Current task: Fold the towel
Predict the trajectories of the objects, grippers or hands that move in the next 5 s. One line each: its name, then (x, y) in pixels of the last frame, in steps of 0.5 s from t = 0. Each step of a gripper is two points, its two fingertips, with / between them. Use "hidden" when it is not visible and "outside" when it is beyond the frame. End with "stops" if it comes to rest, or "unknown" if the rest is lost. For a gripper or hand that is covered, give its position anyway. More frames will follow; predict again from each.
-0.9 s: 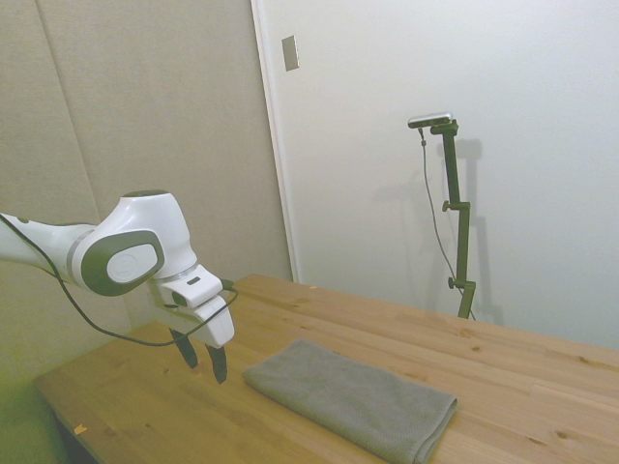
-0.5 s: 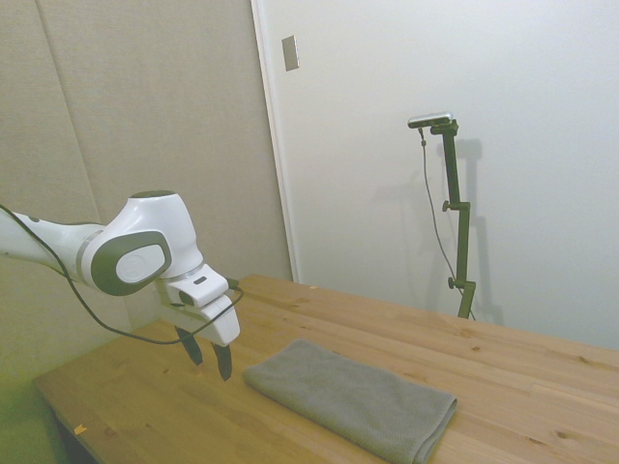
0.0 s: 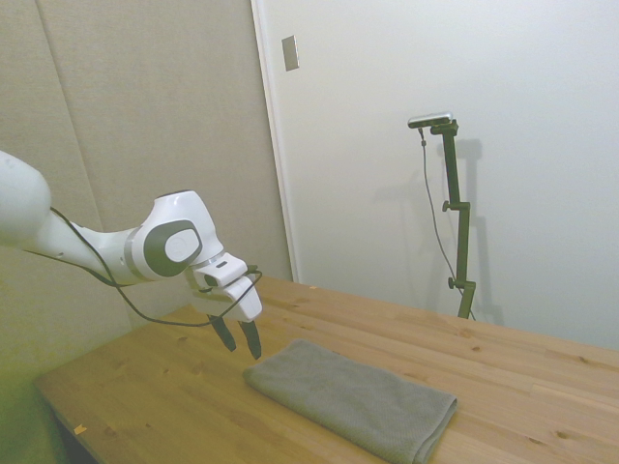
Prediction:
gray towel: (353, 399) (353, 399) (353, 399) (353, 399) (353, 399) (355, 400) (357, 401) (357, 394) (363, 391) (374, 395) (386, 403)
gripper: (259, 353)/(237, 347) (267, 341)/(249, 346) (275, 346)/(258, 352) (283, 352)/(267, 358) (294, 355)/(278, 362) (295, 361)/(283, 365) (294, 365)/(288, 367) (302, 339)/(295, 341) (328, 336)/(327, 336) (349, 340)/(349, 340) (382, 370)/(381, 370)

